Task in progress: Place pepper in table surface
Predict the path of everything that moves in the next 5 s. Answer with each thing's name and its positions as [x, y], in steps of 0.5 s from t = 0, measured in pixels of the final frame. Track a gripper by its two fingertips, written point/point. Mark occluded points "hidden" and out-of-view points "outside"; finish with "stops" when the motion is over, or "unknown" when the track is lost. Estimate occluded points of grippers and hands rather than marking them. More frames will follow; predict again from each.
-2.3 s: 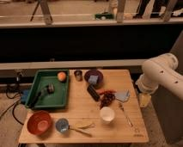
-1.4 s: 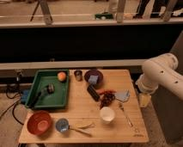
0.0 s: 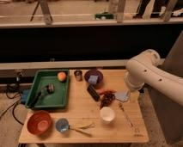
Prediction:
robot's right gripper: [131, 102]/[124, 82] [122, 99]/[113, 80] [117, 98]/[108, 79] [114, 96]/[104, 79] [106, 91]/[103, 85] [107, 88]/[103, 82] [111, 92]/[102, 76] [112, 92]/[104, 76] [113, 91]/[106, 76] stops

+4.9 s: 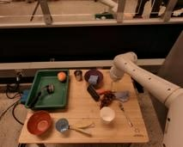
robot's right gripper: [111, 91]/[106, 75] [111, 90]/[107, 75] [109, 87]/[107, 79] [110, 89]/[107, 80] [111, 91]/[108, 82] [111, 94]/[107, 84] [112, 98]/[107, 84] [111, 94]/[109, 87] [110, 92]/[110, 91] [110, 90]/[109, 89] [109, 89]/[108, 88]

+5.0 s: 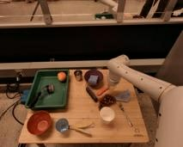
red chili pepper: [104, 90] [103, 90] [103, 88] [104, 86] [104, 84] [105, 82] [104, 81] [102, 84] [99, 87] [98, 89] [99, 88]
robot's right gripper: [109, 89]/[108, 88] [108, 90]/[107, 87] [107, 85]/[107, 84] [107, 79]/[107, 78] [109, 75]/[109, 74] [111, 75]/[110, 74] [112, 80]/[111, 78] [106, 83]/[106, 82] [107, 86]/[106, 85] [102, 89]/[102, 88] [104, 87]/[103, 86]

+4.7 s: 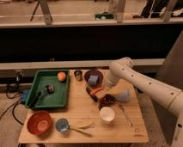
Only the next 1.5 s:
red chili pepper: [98, 90] [100, 87] [102, 87] [105, 89]
robot's right gripper: [103, 89]/[102, 88] [105, 87]/[105, 86] [107, 87]/[107, 86] [110, 89]/[109, 86]

